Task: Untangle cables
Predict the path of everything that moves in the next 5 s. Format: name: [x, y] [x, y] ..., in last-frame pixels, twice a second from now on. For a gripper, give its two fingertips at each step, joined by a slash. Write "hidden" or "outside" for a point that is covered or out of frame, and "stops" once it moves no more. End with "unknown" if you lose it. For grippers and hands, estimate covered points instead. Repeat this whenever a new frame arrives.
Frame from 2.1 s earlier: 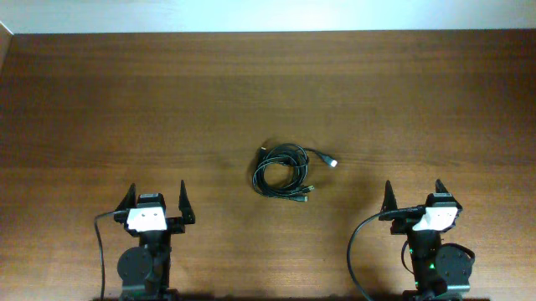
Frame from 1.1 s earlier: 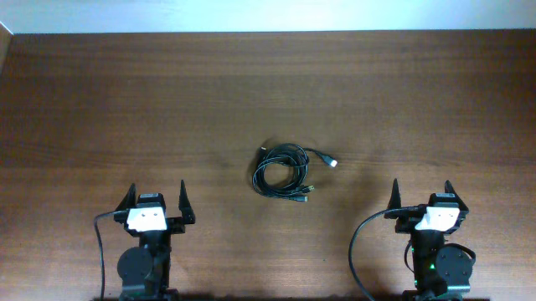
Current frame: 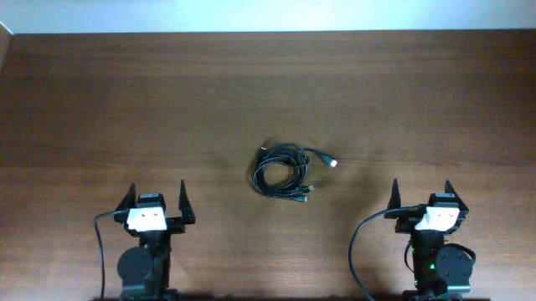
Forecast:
thick black cable: [285, 168] [285, 168] [285, 168] [285, 168] [285, 168] [285, 168] [285, 168] [279, 171] [270, 149] [251, 106] [225, 95]
medium black cable: [281, 172] [281, 172] [281, 172] [281, 172] [281, 172] [281, 172] [281, 172] [276, 175] [271, 157] [259, 127] [247, 124]
thin black cable: [281, 175] [281, 175] [281, 175] [281, 175] [281, 175] [281, 175] [281, 175] [276, 177] [272, 161] [262, 137] [251, 137]
robot's left gripper: [136, 184]/[182, 181] [136, 184]/[182, 181] [120, 173]/[172, 171] [140, 112]/[196, 134] [164, 147]/[212, 170] [164, 147]/[212, 169] [154, 142]/[204, 161] [152, 138]/[203, 158] [151, 138]/[203, 158] [168, 131]/[212, 145] [201, 131]/[234, 154]
robot's right gripper: [397, 180]/[444, 182] [397, 180]/[444, 182] [435, 172]/[495, 180] [412, 215]/[481, 182] [397, 151]/[441, 149] [319, 148]/[343, 130] [283, 137]/[306, 112] [284, 158]/[294, 147] [272, 110]/[272, 110] [268, 76]/[268, 76] [255, 48]/[255, 48]

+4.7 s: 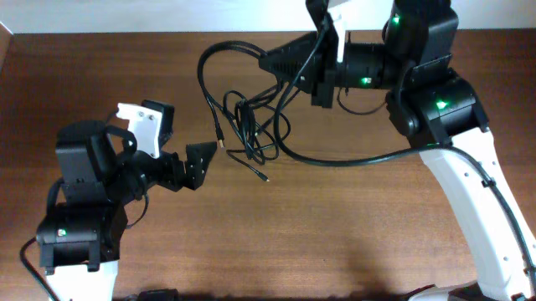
thick black cable: [239, 94] [217, 96] [242, 106] [274, 117] [241, 117] [220, 117] [234, 112] [245, 97] [264, 85] [254, 83] [245, 81]
medium black cable: [250, 121] [245, 126] [265, 130] [283, 137] [242, 154] [219, 167] [252, 165] [305, 146] [361, 118] [316, 111] [271, 105]
thin black cable: [254, 135] [249, 138] [267, 147] [282, 161] [247, 177] [233, 189] [272, 183] [323, 171] [383, 156] [339, 149] [294, 142]
robot's left gripper: [173, 131]/[215, 145] [206, 129]/[237, 156] [218, 142]/[218, 142] [190, 151]/[190, 151] [105, 107]/[105, 107] [205, 61]/[205, 61] [211, 63]/[211, 63] [168, 56]/[168, 56] [86, 55]/[86, 55] [72, 60]/[71, 54] [202, 93]/[213, 94]
robot's right gripper: [259, 61]/[260, 61] [230, 50]/[230, 50] [265, 43]/[265, 43] [354, 70]/[367, 66] [303, 134]/[323, 105] [266, 165]/[261, 121] [261, 160]/[256, 128] [302, 114]/[302, 114] [442, 88]/[442, 88] [379, 78]/[379, 78] [290, 48]/[290, 48]

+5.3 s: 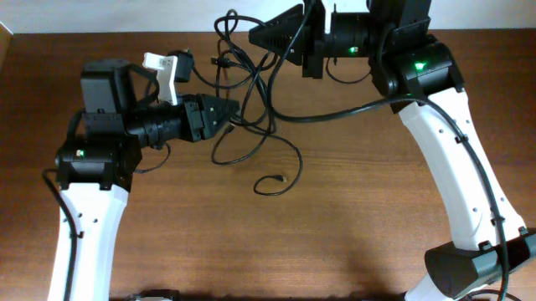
thick black cable: [239, 79] [245, 76] [241, 78] [231, 87] [224, 107] [166, 109] [110, 107] [152, 110] [166, 110] [283, 61] hidden
medium black cable: [245, 100] [253, 94] [247, 98] [252, 107] [285, 122] [312, 119] [333, 113] stops
thin black cable: [268, 138] [280, 134] [274, 142] [266, 148] [278, 147] [305, 139] [330, 132] [326, 131] stops
robot's left gripper: [222, 103]/[239, 105] [240, 106]/[249, 113] [228, 96]/[254, 114] [241, 105]/[241, 105] [221, 96]/[221, 96] [17, 106]/[17, 106] [49, 86]/[49, 86] [126, 83]/[126, 83] [137, 78]/[138, 78] [119, 80]/[165, 89] [123, 82]/[166, 90]
robot's right gripper: [250, 36]/[250, 36] [247, 33]/[247, 32] [245, 32]/[245, 32] [246, 30]/[246, 30] [315, 73]/[315, 73] [357, 81]/[357, 81] [323, 67]/[323, 67] [258, 122]/[263, 86] [209, 138]/[209, 138] [304, 52]/[305, 52] outside

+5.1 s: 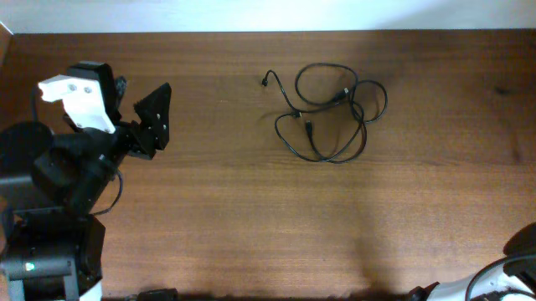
medium black cable: [333, 113] [333, 113] [333, 113] [317, 106] [300, 99] [303, 100] [342, 106] [380, 111] [394, 107] [317, 115] [357, 96]
thin black cable: [325, 131] [325, 131] [325, 131] [311, 129] [297, 127] [289, 142] [325, 146] [361, 149] [373, 152] [301, 161] [284, 166]
robot's left gripper: [127, 81]/[168, 87] [136, 84]/[186, 95] [146, 98]/[192, 107] [147, 102]/[193, 111] [147, 103]/[194, 112] [145, 101]/[193, 109] [145, 102]/[193, 109] [147, 103]/[194, 109] [159, 98]/[203, 105] [206, 93]/[245, 108] [206, 106]/[244, 127]
robot's right gripper: outside outside [400, 84]/[434, 82] [343, 132]/[358, 133] [319, 111]/[319, 111] [315, 87]/[315, 87] [384, 76]/[384, 76] [434, 51]/[434, 51] [464, 62]/[464, 62] [311, 89]/[311, 89] [313, 42]/[313, 42]

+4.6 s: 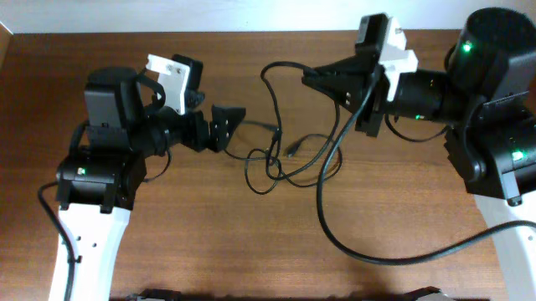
medium black cable: [297, 117] [372, 91] [463, 107] [531, 164] [529, 174] stops
thin black cable: [283, 163] [284, 167] [285, 170] [285, 170] [285, 170] [281, 170] [278, 163] [278, 151] [272, 140] [256, 130] [253, 124]
robot's left gripper: [206, 95]/[245, 111] [206, 107]/[244, 128] [206, 109]/[244, 129] [210, 110]/[247, 128] [215, 112]/[250, 130] [206, 111]/[244, 127] [178, 108]/[222, 119] [178, 108]/[222, 119] [178, 109]/[223, 121] [200, 96]/[240, 119] [201, 100]/[241, 124]
robot's right gripper: [303, 77]/[303, 77] [329, 26]/[329, 26] outside outside [404, 86]/[427, 86] [280, 161]/[299, 156] [268, 199]/[287, 199] [269, 190]/[276, 190] [275, 116]/[275, 116] [258, 128]/[258, 128] [280, 65]/[280, 65]

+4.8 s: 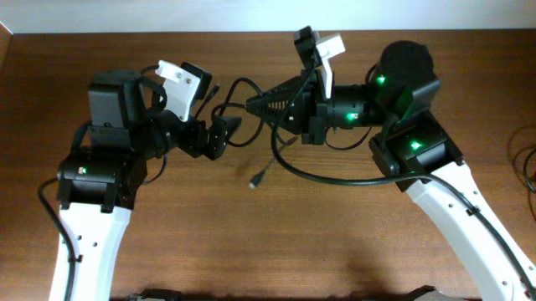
thin black cable: [247, 124] [262, 125] [277, 125] [278, 100] [285, 102] [276, 105] [323, 106] [370, 108] [425, 121] [465, 140] [465, 140]
robot's left gripper: [200, 96]/[240, 120] [198, 104]/[238, 127] [199, 93]/[240, 116] [202, 95]/[241, 116] [218, 93]/[252, 116] [219, 90]/[253, 114] [223, 91]/[256, 116] [223, 91]/[255, 116] [223, 95]/[255, 119] [223, 98]/[255, 122] [225, 99]/[256, 123]
robot's right gripper: [248, 106]/[248, 106] [318, 45]/[318, 45] [303, 85]/[303, 85] [266, 40]/[266, 40] [267, 49]/[267, 49] [239, 57]/[239, 57] [253, 58]/[253, 58] [259, 69]/[259, 69] outside outside [518, 102]/[530, 140]

